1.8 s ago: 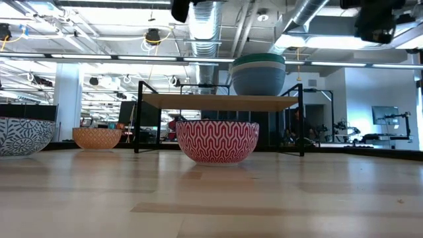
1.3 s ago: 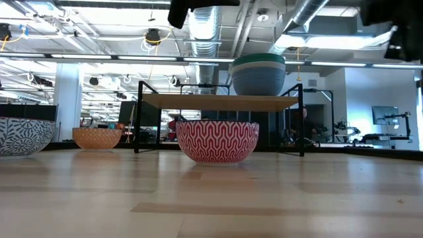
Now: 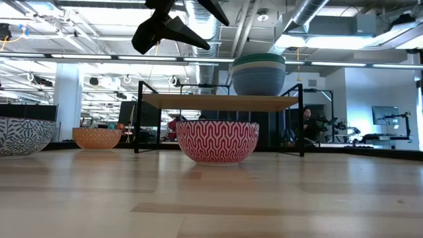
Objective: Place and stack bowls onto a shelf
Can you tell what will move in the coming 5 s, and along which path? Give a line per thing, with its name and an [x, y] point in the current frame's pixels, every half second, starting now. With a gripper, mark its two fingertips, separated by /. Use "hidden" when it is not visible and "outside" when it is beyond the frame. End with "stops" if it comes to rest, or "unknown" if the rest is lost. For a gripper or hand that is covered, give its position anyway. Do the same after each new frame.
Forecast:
plain red bowl: hidden hidden hidden hidden hidden hidden hidden [420, 75] [297, 21] [254, 44] [255, 64]
robot's left gripper: [210, 44]/[225, 23] [209, 43]/[225, 21] [205, 47]/[221, 26] [206, 55]/[222, 37] [205, 50]/[221, 30] [203, 49]/[220, 28] [201, 55]/[217, 37] [208, 65]/[222, 50] [195, 35]/[204, 23] [175, 57]/[183, 49] [170, 63]/[177, 55]
robot's right gripper: outside outside outside outside outside outside outside [417, 100]/[417, 100] [283, 27]/[283, 28] [263, 52]/[263, 52] [266, 66]/[268, 67]

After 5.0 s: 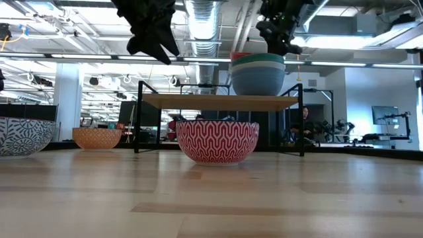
robot's left gripper: [170, 63]/[177, 55] [160, 70]/[166, 62] [157, 58]/[164, 50] [156, 51]/[164, 43] [155, 45]/[164, 37] [159, 50]/[169, 41] [166, 56]/[179, 42] [192, 52]/[204, 36] [177, 51]/[189, 38] [154, 32]/[167, 11] [142, 17]/outside
robot's right gripper: [267, 65]/[269, 66] [263, 50]/[268, 54] [252, 50]/[255, 54] [248, 47]/[251, 52] [253, 50]/[255, 56] [261, 43]/[263, 49] [267, 12]/[268, 21] [247, 28]/[248, 36] [230, 15]/[231, 24] [222, 2]/[224, 10] [243, 5]/[246, 14]

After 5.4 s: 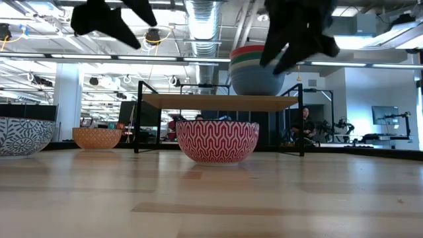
red and white patterned bowl: [217, 142] [217, 142] [217, 142] [220, 142] [229, 141] [229, 138] [223, 119] [219, 105] [218, 104] [220, 97] [221, 80]
robot's left gripper: [141, 45]/[153, 25] [137, 64]/[151, 42] [139, 65]/[152, 45] [141, 64]/[156, 45] [144, 67]/[161, 49] [146, 74]/[165, 54] [149, 64]/[168, 40] [154, 69]/[173, 48] [156, 66]/[169, 51] [156, 68]/[169, 53] [175, 12]/outside
robot's right gripper: [260, 66]/[272, 75] [253, 116]/[272, 122] [235, 133]/[254, 140] [237, 137]/[249, 141] [245, 137]/[247, 138] [242, 136]/[244, 137] [236, 115]/[238, 116] [228, 100]/[229, 101] [228, 99]/[229, 100] [227, 96]/[228, 96] [232, 49]/[233, 50]

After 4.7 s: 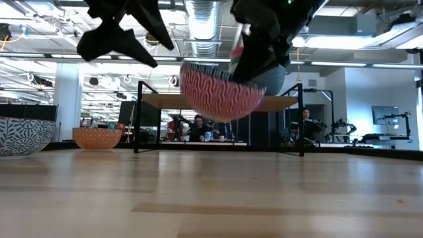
red and white patterned bowl: [222, 92] [220, 72] [218, 52] [218, 52] [220, 82] [221, 119] [209, 141] [201, 141] [200, 97] [199, 43] [202, 50]
robot's left gripper: [158, 61]/[171, 45] [177, 18]/[187, 5] [176, 16]/[185, 4] [191, 34]/[202, 25] [197, 77]/[209, 72] [182, 133]/[195, 128] [177, 140]/[182, 139] [172, 144]/[172, 144] [184, 94]/[184, 94] [184, 52]/[184, 52] [185, 56]/[185, 56]
robot's right gripper: [230, 85]/[231, 86] [235, 44]/[236, 45] [232, 41]/[233, 41] [230, 35]/[231, 35] [227, 63]/[228, 63] [230, 117]/[231, 118] [234, 109]/[238, 111] [243, 25]/[247, 35] outside/[255, 1] outside outside/[284, 1]

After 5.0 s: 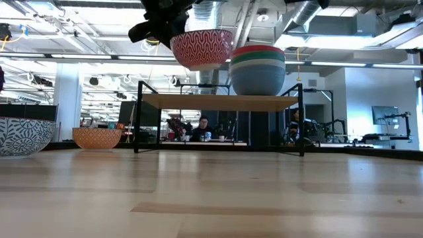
red and white patterned bowl: [202, 50] [192, 52] [181, 77] [185, 88] stops
robot's left gripper: [185, 56]/[185, 56] [177, 53]/[177, 53] [165, 77]/[165, 77] [171, 87]/[173, 87] [165, 41]/[175, 35] [138, 15]/outside [53, 28]/[58, 13] outside outside outside outside
robot's right gripper: outside/[284, 1] outside outside/[238, 1] outside/[241, 7] [229, 5]/[232, 14] outside/[192, 15] [91, 6]/[102, 37] outside/[29, 101] outside outside outside

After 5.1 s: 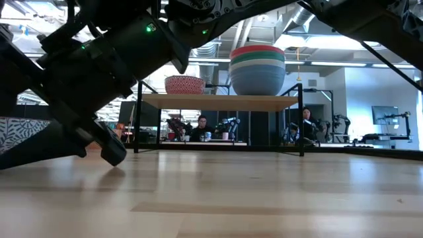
dark blue patterned bowl: hidden hidden hidden [114, 112] [155, 111] [172, 90] [167, 49] [170, 45] [175, 50] [178, 64] [200, 62]
robot's left gripper: outside outside outside outside [43, 64]/[50, 54] [80, 65]/[89, 57] [117, 12]/[124, 2] [117, 0]/outside outside outside outside
robot's right gripper: outside outside outside [106, 125]/[108, 126] [184, 106]/[185, 106] [186, 100]/[186, 100] [179, 48]/[179, 49] [179, 43]/[180, 43] [191, 49]/[192, 50] [194, 65]/[195, 66] [215, 69]/[216, 70]

